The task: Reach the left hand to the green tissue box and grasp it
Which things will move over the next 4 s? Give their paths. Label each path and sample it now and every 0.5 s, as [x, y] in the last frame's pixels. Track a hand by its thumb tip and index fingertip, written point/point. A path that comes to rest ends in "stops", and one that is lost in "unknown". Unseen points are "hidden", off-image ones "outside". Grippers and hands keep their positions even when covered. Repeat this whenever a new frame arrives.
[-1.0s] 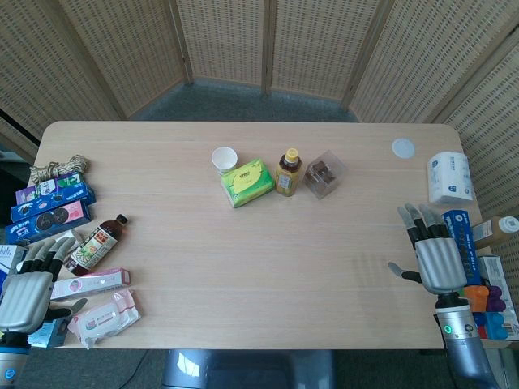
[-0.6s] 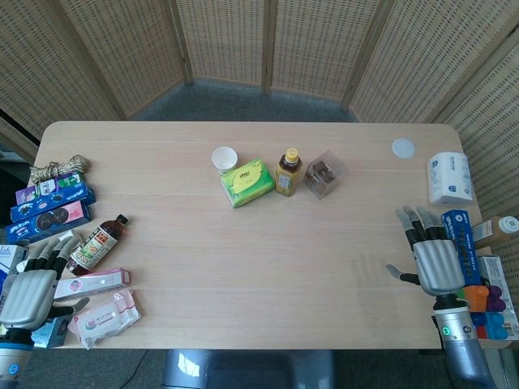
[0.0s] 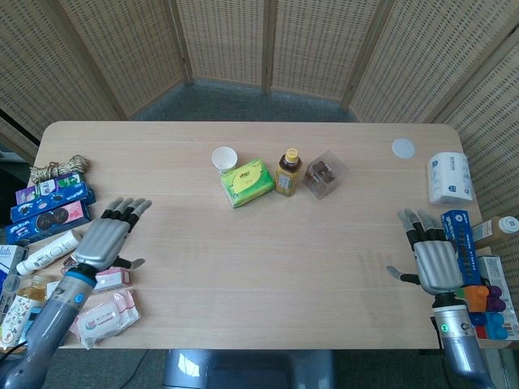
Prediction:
green tissue box: [247, 183] [247, 183] [247, 183] [251, 191] [255, 211] [255, 211] [255, 211] [253, 214] [243, 220]
left hand: [144, 260]/[151, 202] [199, 241]/[211, 189] [228, 232]/[240, 184] [233, 253]/[250, 206] [221, 286]/[244, 237] [226, 255]/[245, 204] [247, 234]/[266, 186] [254, 237]/[267, 196] [248, 230]/[255, 198]
right hand: [387, 267]/[399, 211] [384, 262]/[395, 207] [394, 263]/[408, 208] [395, 263]/[410, 207] [389, 261]/[404, 204] [392, 263]/[407, 206] [402, 264]/[423, 208] [408, 265]/[431, 209] [405, 265]/[429, 209]

